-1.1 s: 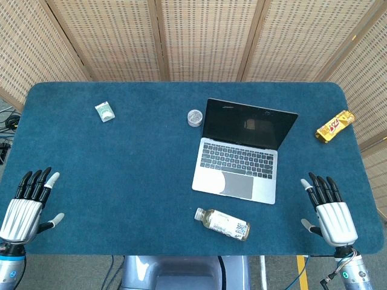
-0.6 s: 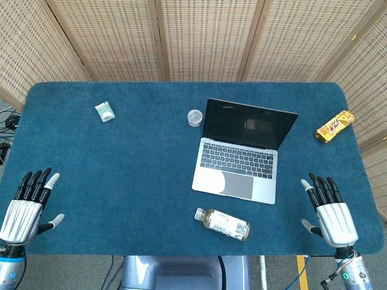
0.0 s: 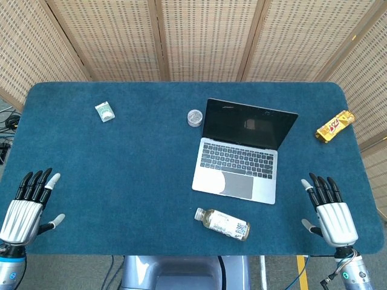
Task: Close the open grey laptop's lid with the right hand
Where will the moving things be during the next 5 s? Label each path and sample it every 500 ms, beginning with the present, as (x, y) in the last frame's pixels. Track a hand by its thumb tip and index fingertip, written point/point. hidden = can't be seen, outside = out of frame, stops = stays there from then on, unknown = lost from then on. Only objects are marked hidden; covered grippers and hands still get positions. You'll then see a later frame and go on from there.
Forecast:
left robot hand: (64, 215)/(59, 174) (64, 214)/(59, 173) (64, 212)/(58, 171) (63, 209)/(58, 168) (61, 206)/(54, 165) (60, 204)/(53, 163) (60, 202)/(54, 162) (61, 202)/(54, 161) (62, 202)/(56, 162) (64, 204)/(57, 163) (65, 204)/(59, 164)
right robot hand: (303, 220)/(302, 180) (300, 211)/(301, 171) (285, 181)/(284, 142) (257, 145)/(249, 113) (244, 134)/(235, 103) (243, 127)/(237, 99) (241, 120)/(237, 94) (243, 120)/(240, 96) (247, 121)/(244, 98) (249, 122)/(247, 104) (247, 125)/(245, 108)

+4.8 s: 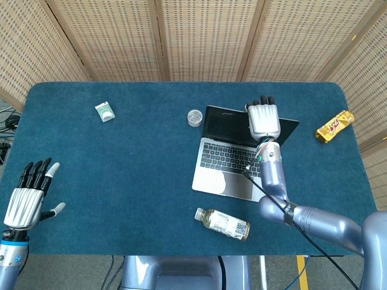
grey laptop: (241, 153) (241, 156) (239, 162) (237, 168) stops
left robot hand: (64, 204)/(59, 163) (65, 205)/(60, 165) (68, 207)/(65, 167) (73, 211)/(72, 171) (74, 211)/(73, 172) (75, 212)/(74, 173) (75, 212)/(74, 173) (75, 212)/(74, 174) (75, 213)/(74, 174) (74, 213)/(73, 175) (73, 212)/(71, 173)
right robot hand: (249, 123)/(247, 106) (244, 128)/(243, 111) (245, 139)/(244, 122) (248, 152)/(245, 135) (244, 165)/(241, 149) (240, 172)/(238, 157) (239, 180)/(237, 165) (239, 186)/(237, 172) (238, 191)/(237, 178) (238, 191)/(238, 179) (256, 181)/(253, 167)

